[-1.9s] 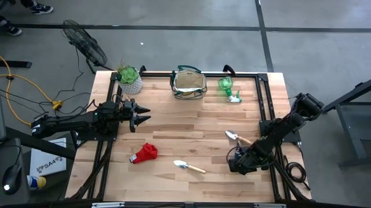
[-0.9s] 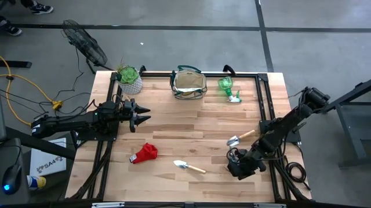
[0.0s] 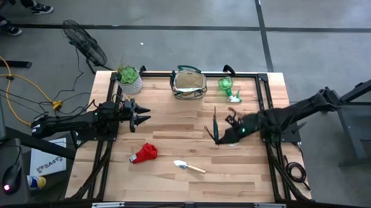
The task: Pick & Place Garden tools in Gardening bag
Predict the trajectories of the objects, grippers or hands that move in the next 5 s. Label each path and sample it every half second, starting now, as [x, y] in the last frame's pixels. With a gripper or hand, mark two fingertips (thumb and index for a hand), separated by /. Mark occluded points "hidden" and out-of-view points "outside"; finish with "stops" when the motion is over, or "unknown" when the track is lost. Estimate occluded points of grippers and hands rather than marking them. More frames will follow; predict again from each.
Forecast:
green-handled pruning shears: [216, 127] [217, 112] [216, 105] [212, 104] [211, 101] [210, 96] [209, 90] [208, 84] [207, 85] stops
human hand: outside outside outside outside outside outside outside [245, 198]/[271, 191] [241, 197]/[267, 188] [239, 196]/[263, 186] [241, 200]/[262, 186]
robot's right gripper: [215, 144]/[216, 144] [216, 128]/[216, 128] [211, 118]/[211, 118] [210, 109]/[210, 109] [212, 99]/[212, 99] [212, 89]/[212, 89] [213, 80]/[213, 80] [210, 80]/[210, 80] [208, 81]/[208, 81] stops

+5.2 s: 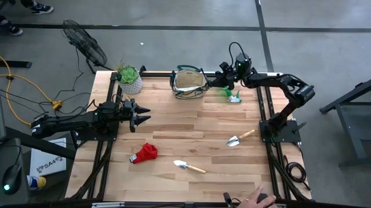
human hand: [243, 202]/[261, 186] [243, 203]/[263, 187] [240, 206]/[256, 197] [239, 207]/[254, 200] [239, 207]/[255, 200] [239, 207]/[257, 199] [240, 206]/[258, 197] [240, 205]/[259, 195] [240, 205]/[259, 195] [240, 205]/[259, 191] [242, 202]/[261, 186]
robot's right gripper: [208, 85]/[208, 85] [208, 81]/[208, 81] [205, 86]/[205, 86] [201, 89]/[201, 89] [202, 86]/[202, 86] [202, 84]/[202, 84] [203, 81]/[203, 81] [203, 80]/[203, 82] [203, 78]/[204, 84] [204, 79]/[205, 86] [207, 79]/[208, 86]

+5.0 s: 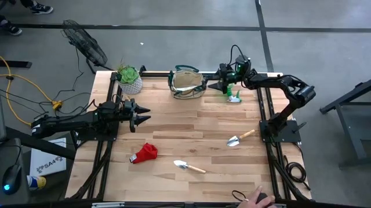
human hand: [242, 202]/[261, 186] [244, 199]/[261, 182] [252, 196]/[269, 182] [262, 202]/[277, 188] [271, 206]/[282, 200] outside outside outside [243, 199]/[256, 206] [240, 201]/[250, 206] outside
robot's right gripper: [207, 79]/[208, 86] [210, 81]/[211, 88] [213, 78]/[213, 84] [216, 75]/[214, 78] [217, 84]/[217, 79] [214, 83]/[218, 76] [208, 82]/[213, 75] [208, 75]/[214, 68] [209, 75]/[215, 69] [207, 78]/[211, 73] [207, 79]/[207, 78]

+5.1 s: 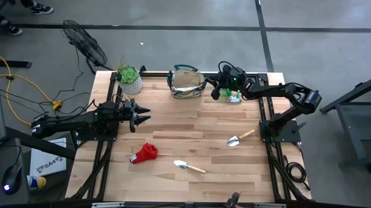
robot's right gripper: [206, 80]/[206, 79] [203, 84]/[203, 83] [202, 83]/[202, 81] [202, 82]/[203, 79] [203, 82]/[206, 75] [208, 83]/[212, 76] [212, 92]/[216, 86] [211, 103]/[214, 97] [212, 105]/[216, 101] [217, 113]/[224, 113] [226, 124]/[235, 125]

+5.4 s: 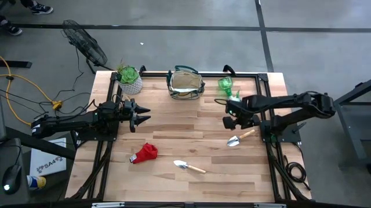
robot's left gripper: [150, 111]/[151, 117] [150, 109]/[151, 115] [150, 109]/[151, 114] [150, 109]/[151, 114] [136, 101]/[140, 104] [126, 102]/[132, 102] [130, 104]/[136, 103] [127, 103]/[133, 102] [126, 101]/[132, 98] [128, 104]/[134, 101] [129, 106]/[133, 104]
robot's right gripper: [231, 130]/[240, 129] [233, 134]/[242, 133] [240, 139]/[249, 136] [245, 139]/[247, 130] [245, 138]/[247, 129] [241, 138]/[243, 129] [217, 136]/[218, 126] [216, 127]/[219, 119] [220, 120]/[223, 112] stops

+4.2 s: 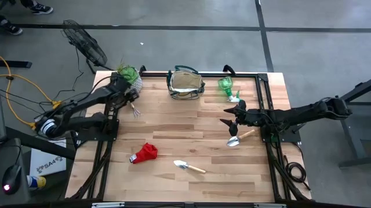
small rake with wooden handle: [132, 106] [132, 106] [130, 106] [138, 107] [152, 109] [163, 111] [171, 111] [181, 109] [187, 107] [189, 105] [189, 104]
robot's left gripper: [126, 103]/[132, 100] [128, 105]/[134, 102] [130, 106]/[132, 105] [138, 108]/[140, 108] [161, 105]/[162, 106] [166, 108]/[165, 109] [176, 109]/[174, 110] [186, 107]/[184, 108] [192, 107]/[189, 108] [193, 103]/[191, 104] [194, 103]/[192, 104]
robot's right gripper: [220, 119]/[223, 111] [220, 119]/[223, 111] [220, 119]/[223, 111] [219, 120]/[223, 112] [218, 122]/[220, 114] [217, 119]/[218, 111] [216, 110]/[218, 102] [207, 98]/[210, 90] [197, 101]/[200, 92] [195, 101]/[198, 93] [193, 98]/[196, 92]

